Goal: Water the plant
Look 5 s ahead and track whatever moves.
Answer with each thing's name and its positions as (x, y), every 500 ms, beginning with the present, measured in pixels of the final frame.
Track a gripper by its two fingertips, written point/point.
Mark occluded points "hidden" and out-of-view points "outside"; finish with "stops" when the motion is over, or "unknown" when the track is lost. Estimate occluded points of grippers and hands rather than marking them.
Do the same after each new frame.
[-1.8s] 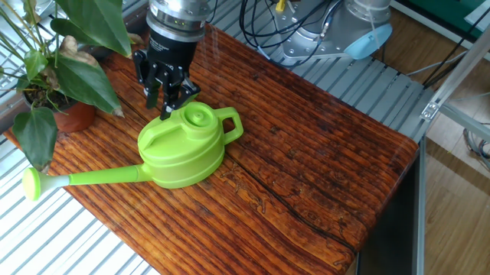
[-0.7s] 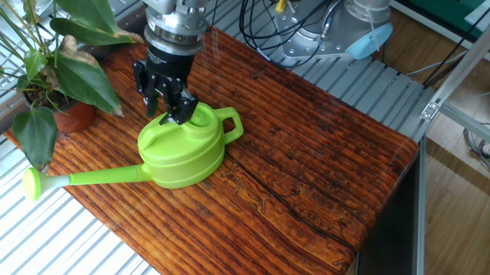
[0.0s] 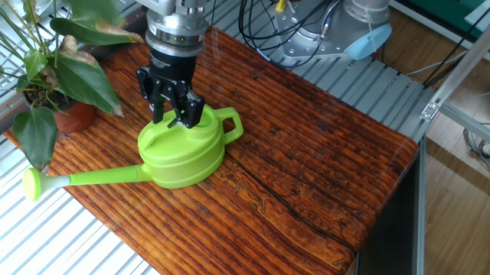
green watering can: (162, 152) (162, 152) (162, 152) (162, 152) (162, 152) (162, 152) (162, 152) (160, 150) (162, 150) (168, 135) (177, 108)
gripper: (173, 130)/(158, 121) (172, 129)/(158, 121) (173, 127)/(158, 117) (172, 125)/(157, 115) (163, 126)/(149, 116) (163, 129)/(150, 118) (168, 134)/(155, 123) (170, 132)/(159, 123) (168, 126)/(168, 125) (173, 115)/(173, 114) (184, 87)/(183, 87)

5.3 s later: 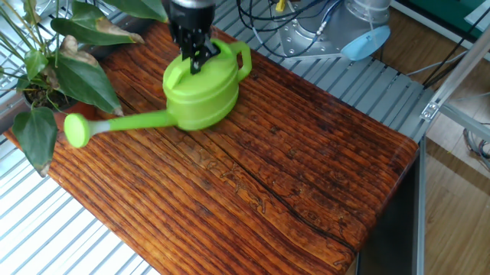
green watering can: (183, 92) (190, 77) (196, 58) (204, 42) (210, 35) (213, 34) (214, 36) (205, 41) (191, 50) (185, 56) (176, 61)
gripper: (192, 67)/(191, 67) (203, 45)/(202, 45) (210, 27)/(210, 27) (220, 11)/(220, 10) (222, 6)/(222, 6) (226, 5)/(226, 5) (227, 7)/(227, 7) (219, 13)/(218, 13) (205, 23)/(205, 23) (198, 28)/(198, 28) (187, 34)/(186, 34)

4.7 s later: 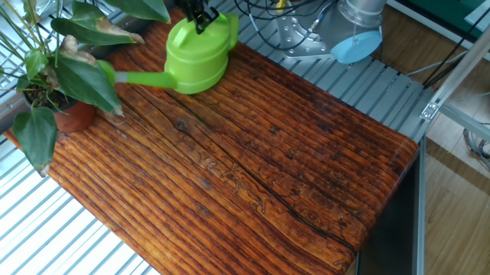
green watering can: (183, 57) (171, 63) (168, 66) (174, 66) (174, 66) (166, 65) (162, 66) stops
gripper: (196, 30)/(195, 29) (184, 37)/(183, 36) (181, 38)/(181, 37) (187, 39)/(187, 39) (180, 41)/(180, 41) (175, 42)/(171, 38) (177, 46)/(163, 34) (181, 44)/(168, 33) (171, 40)/(159, 29) (172, 43)/(161, 31) (165, 48)/(153, 36)

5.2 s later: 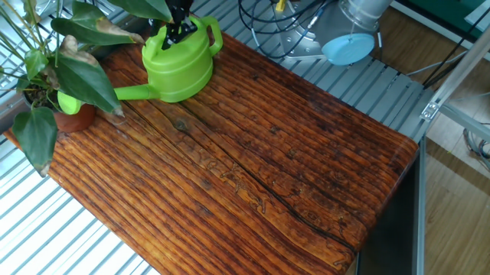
green watering can: (162, 66) (161, 65) (160, 63) (166, 56) (172, 49) (178, 41) (178, 37) (179, 36) (181, 37) (184, 39) (192, 40)
gripper: (166, 50)/(154, 38) (167, 49)/(156, 37) (166, 42)/(164, 39) (169, 37)/(169, 37) (175, 28)/(175, 27) (185, 19)/(184, 19) (189, 14)/(188, 14) (190, 12)/(190, 11) (192, 13)/(192, 13) (195, 14)/(195, 14) (200, 17)/(199, 17)

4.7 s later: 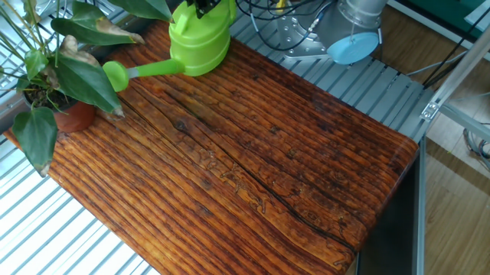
green watering can: (185, 40) (196, 41) (208, 42) (215, 43) (211, 42) (191, 50) (182, 58) (185, 60) (189, 61) (198, 62) (199, 65)
gripper: (197, 14)/(196, 14) (204, 18)/(204, 17) (218, 15)/(217, 14) (231, 12)/(230, 11) (225, 11)/(224, 10) (202, 23)/(202, 22) (191, 28)/(191, 28) (196, 34)/(196, 34) (203, 33)/(203, 33) (210, 36)/(210, 36) (213, 40)/(213, 39)

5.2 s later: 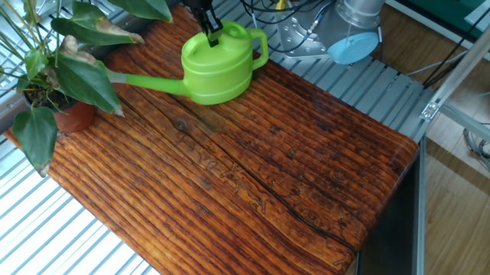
gripper: (211, 41)/(211, 41) (207, 43)/(207, 43) (207, 49)/(203, 44) (206, 51)/(198, 43) (206, 48)/(198, 39) (211, 34)/(203, 26) (239, 22)/(239, 21) (244, 18)/(243, 17) (238, 12)/(238, 12) (243, 24)/(242, 24) (245, 37)/(245, 37)

